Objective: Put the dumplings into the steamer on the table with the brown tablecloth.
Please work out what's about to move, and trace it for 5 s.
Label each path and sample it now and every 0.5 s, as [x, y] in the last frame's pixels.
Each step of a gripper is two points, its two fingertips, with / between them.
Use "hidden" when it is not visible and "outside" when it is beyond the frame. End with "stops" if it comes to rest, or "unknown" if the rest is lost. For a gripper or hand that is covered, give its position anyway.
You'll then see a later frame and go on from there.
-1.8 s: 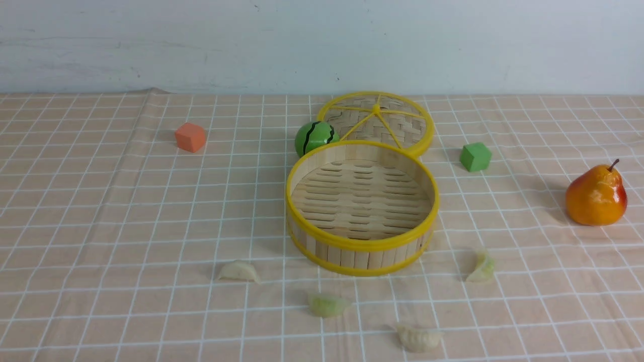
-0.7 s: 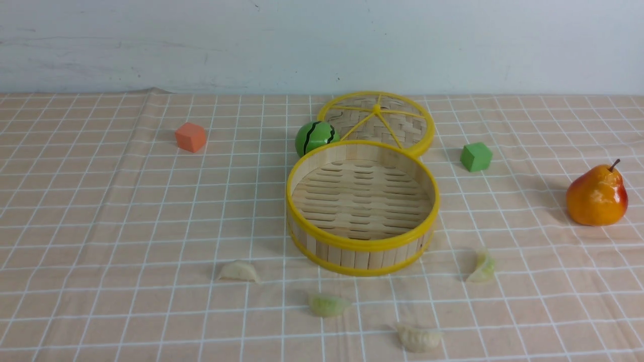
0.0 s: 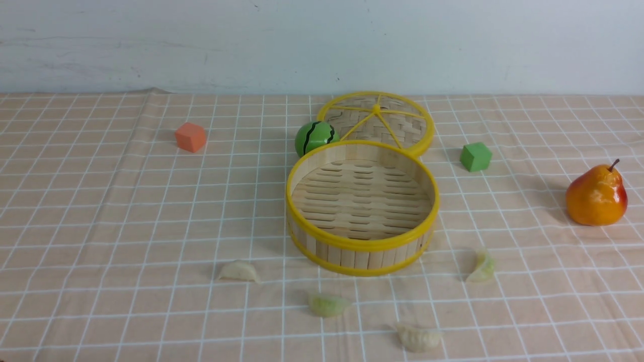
white dumpling: [238, 271] [238, 271] [238, 271] [238, 271] [238, 271] [238, 271] hidden hidden hidden [378, 188] [380, 187]
robot's left gripper: outside outside/[34, 351] [19, 300]/[20, 300] [43, 351]/[43, 351] [163, 296]/[189, 305] [204, 251]/[246, 273] [225, 258]/[246, 280] [236, 249]/[248, 259] [368, 176]/[384, 180] [371, 186]/[387, 190] [347, 118]/[386, 129]

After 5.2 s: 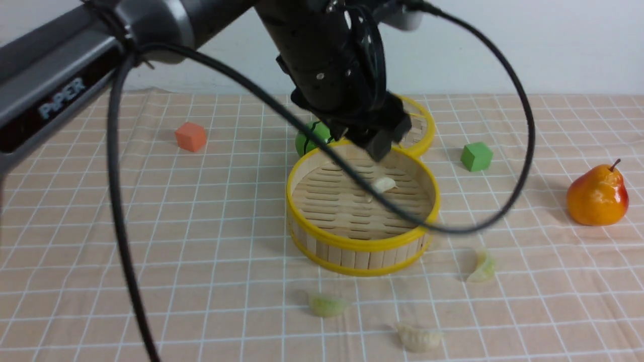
pale green dumpling: [328, 305] hidden hidden [323, 296] [342, 193] [331, 188] [329, 191] [329, 191] [329, 191] [329, 191] hidden
white pleated dumpling: [419, 338] [419, 338] [419, 338] [419, 338] [419, 338] [419, 338] [419, 338] [419, 338] [419, 338] [406, 286] hidden
robot's left gripper: [348, 131]/[384, 154] [320, 297]/[322, 340] [338, 302]/[339, 341] [317, 306]/[322, 322] [365, 159]/[380, 165] [328, 186]/[342, 187] [309, 100]/[347, 102] outside [162, 172]/[162, 172] [7, 277]/[7, 277] outside
robot's right gripper: outside outside outside outside outside outside outside [460, 320]/[469, 299] [413, 360]/[424, 320] [384, 257]/[391, 243] [336, 220]/[348, 212]

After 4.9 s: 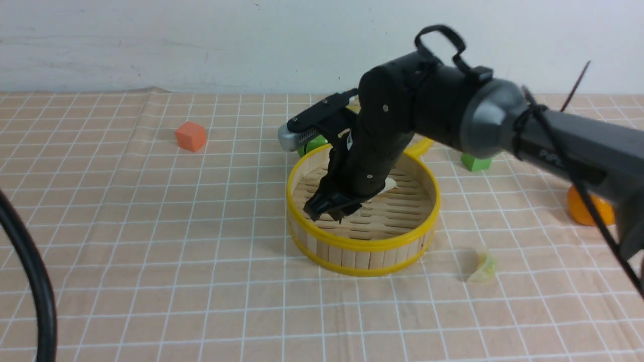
pale green dumpling: [482, 267] [482, 267] [482, 267] [482, 267] [483, 243] [413, 210] [392, 211] stops
robot's right gripper: [333, 211]/[345, 202] [343, 227]/[371, 209] [417, 260]/[455, 234] [472, 244]/[516, 244] [477, 262]/[492, 261] [382, 182]/[396, 178] [376, 211]/[410, 203] [422, 94]/[450, 87] [584, 101]/[584, 101] outside outside

